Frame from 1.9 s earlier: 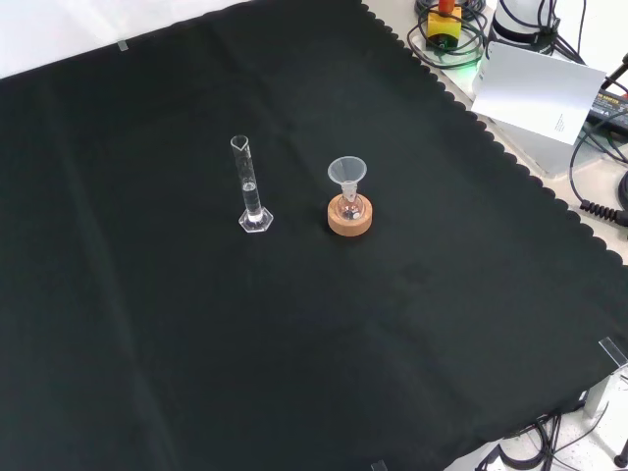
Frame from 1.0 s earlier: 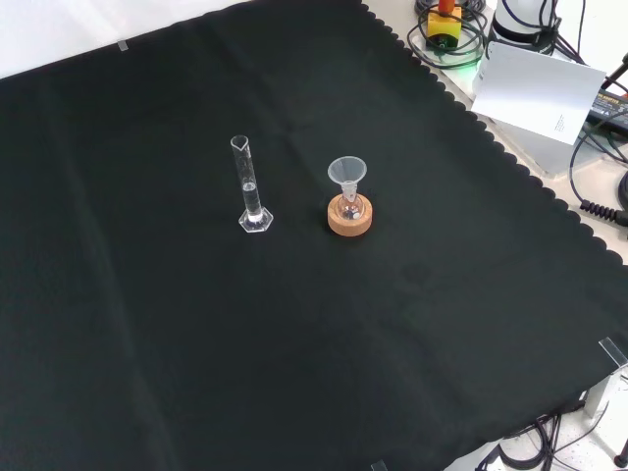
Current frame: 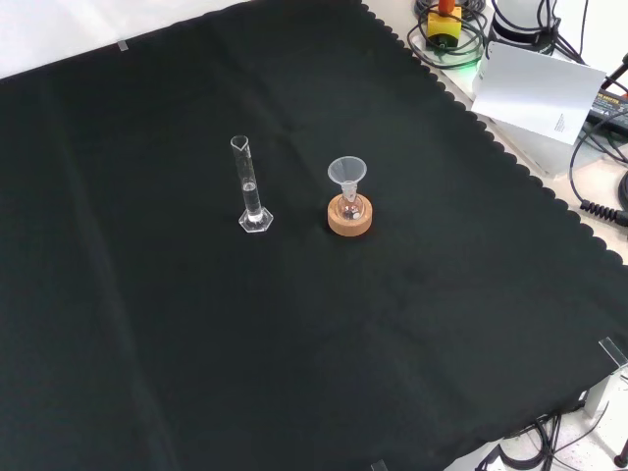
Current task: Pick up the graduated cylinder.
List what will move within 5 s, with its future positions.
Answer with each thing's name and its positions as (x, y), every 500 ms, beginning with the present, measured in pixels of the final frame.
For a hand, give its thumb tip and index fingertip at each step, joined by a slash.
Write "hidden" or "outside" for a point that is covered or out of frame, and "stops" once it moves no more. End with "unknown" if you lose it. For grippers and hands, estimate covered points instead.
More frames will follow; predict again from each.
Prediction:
white and black robot hand: outside (259, 40)/(193, 26) (255, 69)/(188, 54) (237, 32)/(180, 15) (249, 75)/(192, 64) (267, 138)/(206, 133) (266, 152)/(204, 148) (268, 164)/(207, 161) (274, 172)/(213, 171) (275, 178)/(218, 178) (275, 182)/(223, 184)

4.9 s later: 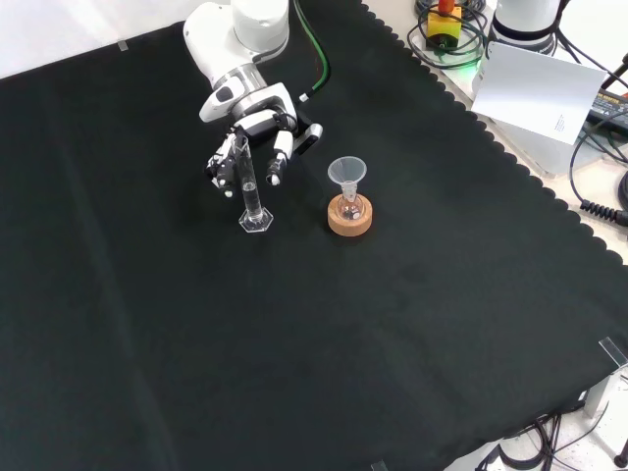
glass graduated cylinder: (249, 186) (249, 186) (249, 186) (249, 186) (249, 186) (249, 186) (246, 185) (245, 176) (245, 165) (250, 149) (264, 130)
white and black robot hand: (275, 182)/(222, 184) (274, 184)/(230, 187) (272, 185)/(225, 186) (270, 186)/(222, 185) (269, 190)/(223, 190) (264, 191)/(227, 193) (260, 190)/(231, 193) (259, 184)/(231, 186) (260, 176)/(233, 177) (265, 160)/(239, 160) (279, 142)/(253, 141)

